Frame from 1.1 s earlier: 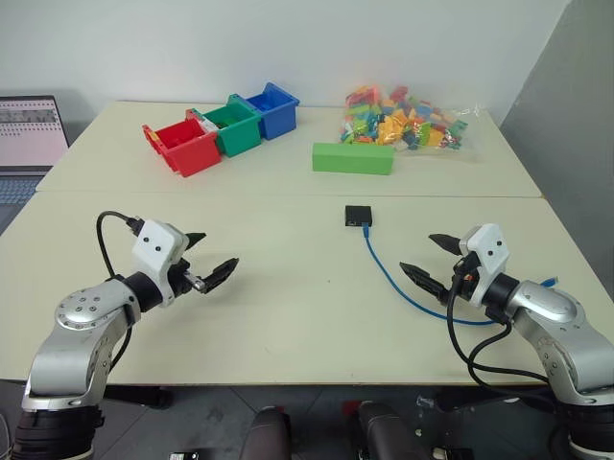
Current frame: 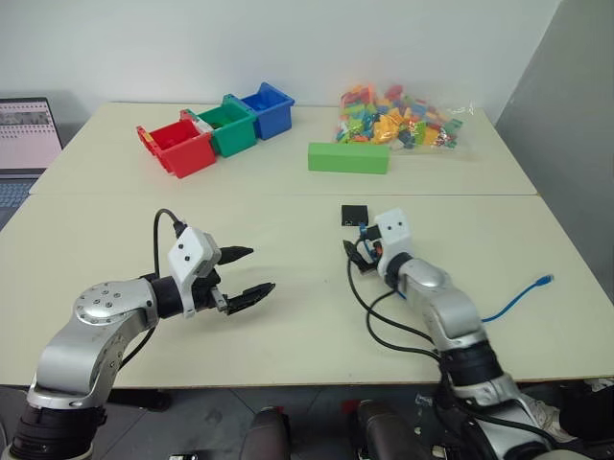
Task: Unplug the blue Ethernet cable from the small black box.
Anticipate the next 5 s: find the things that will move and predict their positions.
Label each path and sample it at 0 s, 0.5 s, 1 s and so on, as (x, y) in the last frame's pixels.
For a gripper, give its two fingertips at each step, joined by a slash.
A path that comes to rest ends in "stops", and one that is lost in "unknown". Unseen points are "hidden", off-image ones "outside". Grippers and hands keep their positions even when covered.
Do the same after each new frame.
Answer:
small black box: (355, 216) (354, 216) (334, 225) (300, 254) (288, 279) (287, 278) (286, 280) (285, 286) (285, 291) stops
blue Ethernet cable: (441, 316) (443, 317) (440, 314) (434, 306) stops
left gripper: (254, 250)/(275, 285) (257, 250)/(278, 284) (256, 250)/(276, 280) (263, 253)/(280, 276) (277, 262)/(288, 282) (283, 267)/(290, 279) (285, 272)/(290, 281) (285, 278)/(288, 288) (285, 284)/(288, 294) stops
right gripper: (374, 228)/(343, 240) (368, 230)/(349, 235) (353, 231)/(348, 235) (329, 244)/(328, 252) (315, 257)/(317, 269) (315, 256)/(317, 270) (314, 257)/(314, 277) (312, 262)/(309, 284) (308, 267)/(303, 289) (309, 273)/(305, 290) (309, 279)/(306, 291)

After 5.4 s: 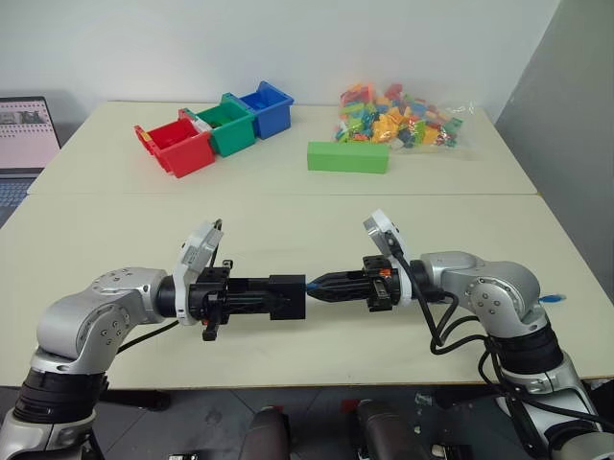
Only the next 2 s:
small black box: (287, 297) (279, 286) (270, 271) (249, 234) (235, 213)
blue Ethernet cable: (436, 301) (466, 282) (504, 259) stops
left gripper: (288, 288)/(290, 300) (280, 278)/(283, 289) (270, 264)/(275, 273) (249, 226)/(256, 234) (234, 205)/(243, 212)
right gripper: (310, 284)/(307, 292) (344, 259)/(341, 265) (387, 226)/(382, 230) (358, 216)/(348, 231) (339, 211)/(325, 232)

